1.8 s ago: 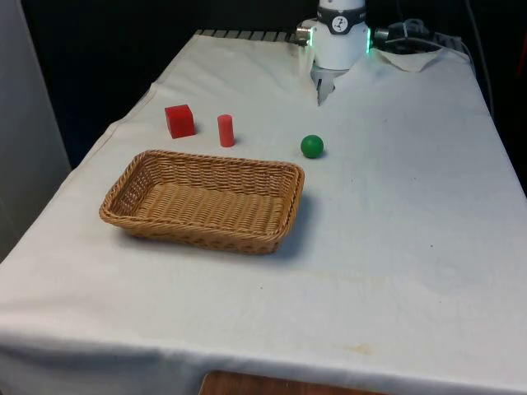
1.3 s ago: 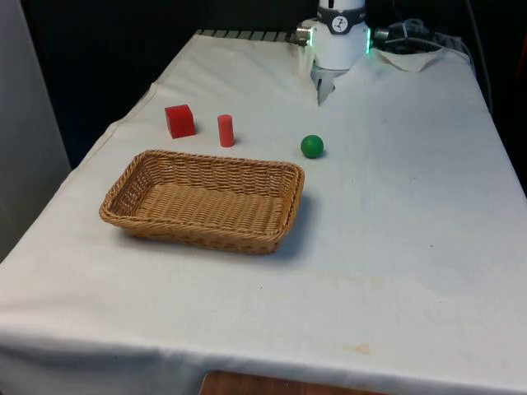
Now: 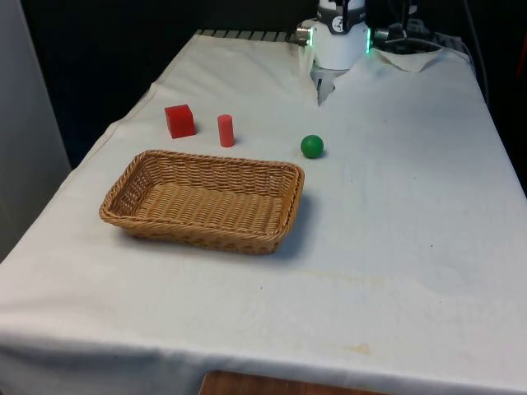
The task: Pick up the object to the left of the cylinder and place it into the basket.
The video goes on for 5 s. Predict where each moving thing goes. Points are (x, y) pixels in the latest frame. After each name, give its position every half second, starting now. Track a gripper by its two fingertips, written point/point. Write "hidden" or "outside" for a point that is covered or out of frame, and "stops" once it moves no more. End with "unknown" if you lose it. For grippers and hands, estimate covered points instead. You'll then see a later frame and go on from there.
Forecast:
black two-finger gripper: (345, 30)/(404, 27) (333, 45)/(391, 44) (322, 61)/(378, 61) (310, 78)/(365, 79) (299, 98)/(351, 102) (287, 112)/(338, 117) (278, 124)/(327, 130) (280, 131)/(328, 136) (282, 137)/(330, 142) (288, 146)/(327, 150) (296, 152)/(322, 154)

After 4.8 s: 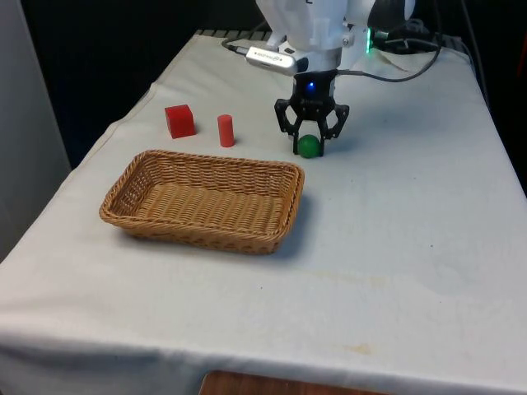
green ball: (309, 146) (310, 144) (305, 140) (301, 136) (293, 134) (273, 139) (261, 146) (238, 156) (221, 173) (214, 190) (206, 185)
black two-finger gripper: (296, 153)/(321, 156) (296, 150)/(323, 152) (291, 147)/(319, 150) (286, 144)/(315, 147) (277, 143)/(308, 146) (257, 148)/(288, 152) (245, 155)/(276, 160) (221, 162)/(253, 170) (203, 179)/(235, 188) (197, 193)/(228, 202) (187, 184)/(238, 201)

